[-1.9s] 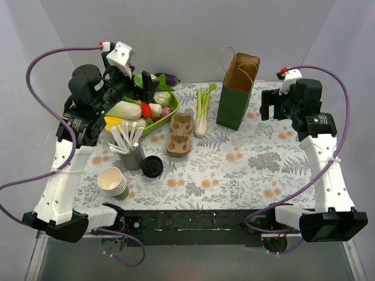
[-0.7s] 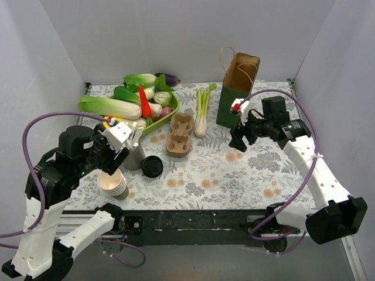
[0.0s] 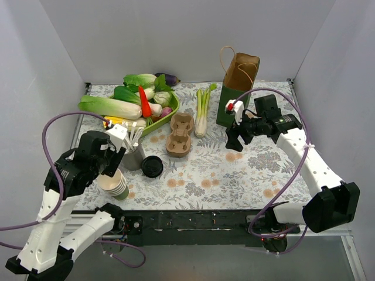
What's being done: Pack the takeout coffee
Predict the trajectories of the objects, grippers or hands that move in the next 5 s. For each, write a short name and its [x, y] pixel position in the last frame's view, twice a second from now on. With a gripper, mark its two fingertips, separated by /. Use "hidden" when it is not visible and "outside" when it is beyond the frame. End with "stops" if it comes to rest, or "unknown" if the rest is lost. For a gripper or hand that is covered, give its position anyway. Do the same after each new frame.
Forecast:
stack of green paper cups: [113, 183] [113, 183] [113, 183] [113, 183] [113, 183] [113, 183] [114, 183] [114, 183] [110, 185] [104, 173] [106, 168]
single green paper cup: [111, 180] [111, 180] [111, 180] [111, 180] [111, 180] [111, 180] [111, 180] [112, 179] [108, 179] [102, 168] [104, 162]
robot's left gripper: [101, 156]/[113, 162] [107, 119]/[133, 127] [114, 64]/[144, 67] [106, 65]/[137, 68] [113, 72]/[142, 75] [100, 77]/[129, 78] [97, 79]/[125, 80] [95, 82]/[124, 83] [96, 83]/[124, 84] stops
robot's right gripper: [226, 146]/[234, 133] [195, 157]/[192, 141] [132, 176]/[124, 164] [124, 185]/[116, 175] [118, 189]/[113, 182] [117, 186]/[114, 183] [117, 188]/[114, 185] [115, 186]/[115, 186] [108, 182]/[108, 182] [103, 173]/[103, 173] [104, 167]/[104, 167]

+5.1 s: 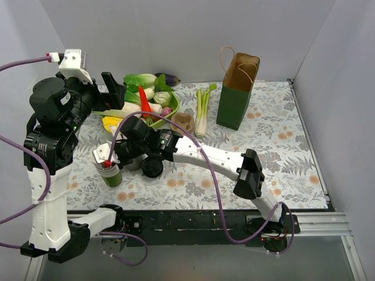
stack of green paper cups: [108, 168] [118, 174] [147, 180] [185, 166] [195, 157] [198, 155] [199, 152] [204, 145] [202, 150] stops
single green paper cup: [105, 162] [115, 167] [144, 173] [184, 160] [195, 152] [198, 149] [200, 145] [204, 137] [204, 136] [239, 124] [266, 151]
robot's left gripper: [96, 85]/[125, 85] [96, 86]/[125, 86] [108, 98]/[134, 103] [137, 108]/[156, 116] [154, 120]/[167, 128] [158, 123]/[168, 131] [164, 130]/[174, 132] [181, 136]/[190, 131] [186, 137]/[195, 132] [180, 126]/[190, 124] [176, 122]/[187, 121]
robot's right gripper: [105, 163]/[105, 163] [116, 168]/[116, 168] [145, 173]/[145, 173] [183, 165]/[183, 165] [193, 155]/[193, 155] [195, 159]/[195, 157] [198, 148]/[198, 148] [203, 140]/[203, 140] [202, 139]/[202, 139] [225, 119]/[225, 119] [268, 153]/[268, 153]

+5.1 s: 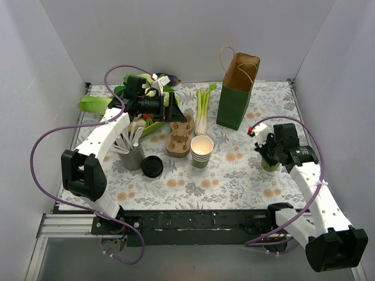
stack of green paper cups: [202, 151] [202, 151] [202, 151] [201, 151] [198, 155] [182, 165] [143, 182] [121, 184] stops
single green paper cup: [271, 159] [262, 159] stops
robot's left gripper: [176, 120]/[187, 120] [174, 119]/[185, 119] [173, 114]/[185, 116] [170, 101]/[183, 105] [166, 99]/[180, 104] [162, 80]/[179, 87] [160, 57]/[179, 65] [154, 57]/[173, 67] [153, 59]/[172, 70] [151, 61]/[170, 73] [150, 65]/[169, 77]
robot's right gripper: [265, 156]/[265, 156] [256, 160]/[256, 160] [249, 153]/[257, 142] [212, 158]/[211, 144] [202, 163]/[200, 158] [189, 173]/[189, 173] [149, 189]/[149, 189] [131, 193]/[131, 193] [127, 195]/[121, 186] [147, 174]/[142, 161] [154, 175]/[153, 169]

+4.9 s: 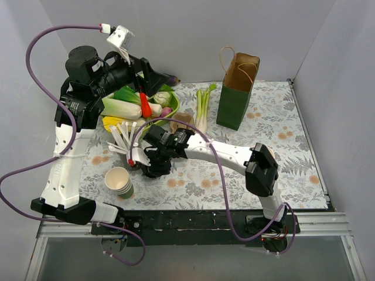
black plastic lid: [152, 166] [152, 166] [152, 166] [152, 166] [152, 166] [152, 166] [152, 166] [152, 166] [152, 166] [152, 163] [154, 157]
robot's left gripper: [150, 64]/[169, 76] [152, 68]/[171, 79] [153, 68]/[171, 79] [154, 71]/[172, 81] [154, 71]/[172, 82] [155, 73]/[173, 83] [155, 75]/[173, 85] [155, 75]/[173, 85] [155, 75]/[173, 85] [156, 76]/[174, 86] [154, 82]/[172, 93]
robot's right gripper: [157, 176]/[155, 168] [149, 173]/[149, 169] [149, 176]/[149, 173] [147, 174]/[147, 172] [148, 174]/[148, 168] [148, 172]/[148, 168] [150, 176]/[149, 172] [149, 174]/[149, 172] [149, 173]/[149, 173] [150, 165]/[150, 165] [153, 163]/[153, 163]

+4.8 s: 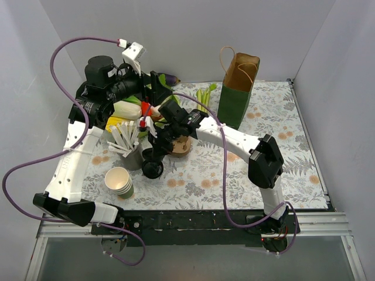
black plastic lid: [152, 156] [156, 159] [159, 159] [159, 159] [157, 162] [155, 164] stops
robot's left gripper: [154, 80]/[172, 91] [154, 82]/[172, 93] [154, 85]/[171, 96] [152, 89]/[170, 100] [151, 91]/[170, 102] stops
robot's right gripper: [152, 158]/[152, 158] [158, 158]/[158, 158] [158, 160]/[158, 159] [165, 164]/[163, 159] [165, 168]/[164, 164] [164, 170]/[163, 167] [163, 169]/[162, 167] [158, 169]/[157, 165] [158, 150]/[158, 145] [157, 157]/[157, 151] [157, 155]/[157, 154]

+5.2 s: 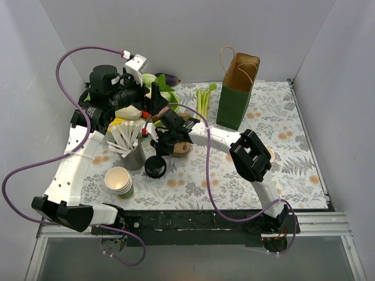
single green paper cup: [262, 157] [262, 157] [262, 157] [262, 157] hidden [262, 157] [262, 157] [262, 158] [257, 158] [228, 159] [221, 157]
black plastic lid: [155, 166] [158, 166] [159, 160] [180, 170] [197, 176] [214, 190] stops
robot's left gripper: [150, 91]/[169, 102] [150, 91]/[169, 101] [150, 93]/[169, 104] [160, 108]/[175, 120] [163, 113]/[176, 124] [170, 112]/[183, 121] [171, 110]/[184, 119] [172, 107]/[185, 116] [172, 106]/[185, 115] stops
robot's right gripper: [157, 155]/[158, 154] [158, 155]/[158, 155] [158, 149]/[158, 149] [179, 157]/[179, 157] [195, 164]/[195, 164] [214, 179]/[213, 176] [237, 155]/[241, 146] [253, 162]/[260, 155] [253, 161]/[254, 160] [228, 162]/[228, 162] [221, 165]/[222, 159]

